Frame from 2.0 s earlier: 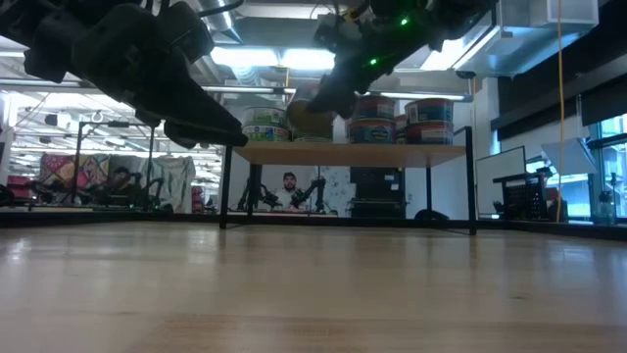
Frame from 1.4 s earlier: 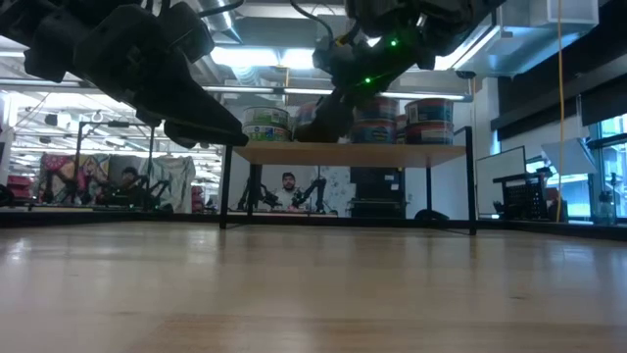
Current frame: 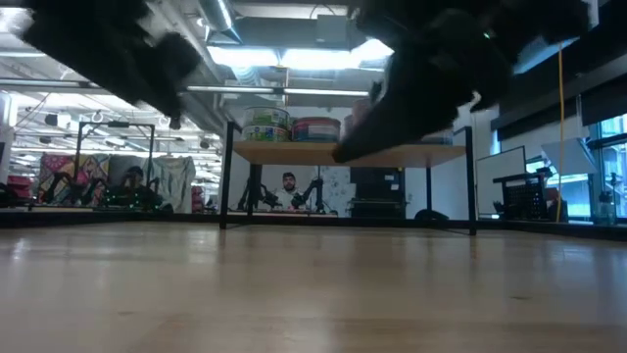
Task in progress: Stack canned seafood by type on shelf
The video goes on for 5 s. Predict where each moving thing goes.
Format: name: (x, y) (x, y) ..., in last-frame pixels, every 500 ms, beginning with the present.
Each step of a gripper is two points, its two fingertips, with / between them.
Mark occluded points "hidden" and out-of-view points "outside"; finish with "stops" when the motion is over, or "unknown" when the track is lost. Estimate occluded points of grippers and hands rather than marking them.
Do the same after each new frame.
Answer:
blue and pink seafood can: hidden hidden hidden hidden (60, 233) (254, 228) (265, 227) (274, 225) (317, 214) stops
robot's left gripper: (188, 121)/(153, 109) outside outside outside (18, 228)/(17, 228) (266, 198)/(266, 198) (264, 160)/(252, 156) (269, 200)/(251, 199) (295, 225)/(288, 220) (299, 223)/(293, 216) (300, 222)/(295, 214)
robot's right gripper: (336, 153)/(333, 153) (311, 191)/(312, 191) (316, 188)/(316, 193) (328, 188)/(325, 193) (343, 213)/(336, 207) (392, 144)/(378, 147) (345, 84)/(338, 101) (330, 117)/(315, 138) (322, 165)/(307, 148) (366, 210)/(339, 158) (349, 235)/(329, 171)

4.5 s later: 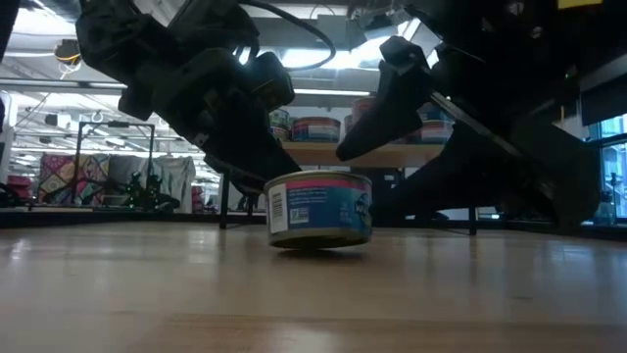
blue and pink seafood can: (318, 210) (318, 209) (317, 209) (317, 206) (332, 144) (330, 118) (322, 104) (318, 97) (319, 100) (319, 104) (318, 108)
robot's left gripper: (299, 223)/(293, 216) (300, 222)/(295, 214) (301, 220)/(296, 212) (306, 216)/(302, 208) (297, 156)/(294, 149) (248, 133)/(242, 127) (241, 129)/(234, 122) stops
robot's right gripper: (366, 210)/(339, 158) (349, 235)/(329, 171) (341, 269)/(315, 207) (337, 251)/(324, 216) (341, 165)/(331, 138) (347, 85)/(343, 65) (321, 66)/(324, 54) (315, 97)/(319, 86) (316, 106)/(323, 87) (317, 105)/(327, 92) (318, 87)/(327, 75)

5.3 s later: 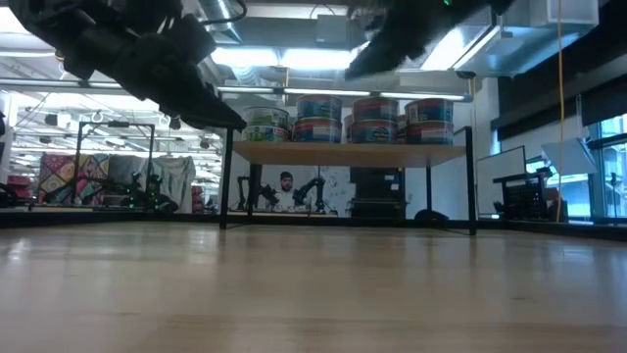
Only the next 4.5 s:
robot's left gripper: (245, 126)/(239, 121) (230, 144)/(226, 139) (208, 135)/(206, 129) (199, 123)/(198, 122) (184, 118)/(184, 118) (165, 103)/(164, 103) (163, 93)/(163, 92) stops
robot's right gripper: (346, 65)/(342, 72) (388, 110)/(383, 115) (428, 106)/(427, 107) (465, 116)/(463, 118) (479, 121)/(478, 123) (482, 112)/(481, 114) stops

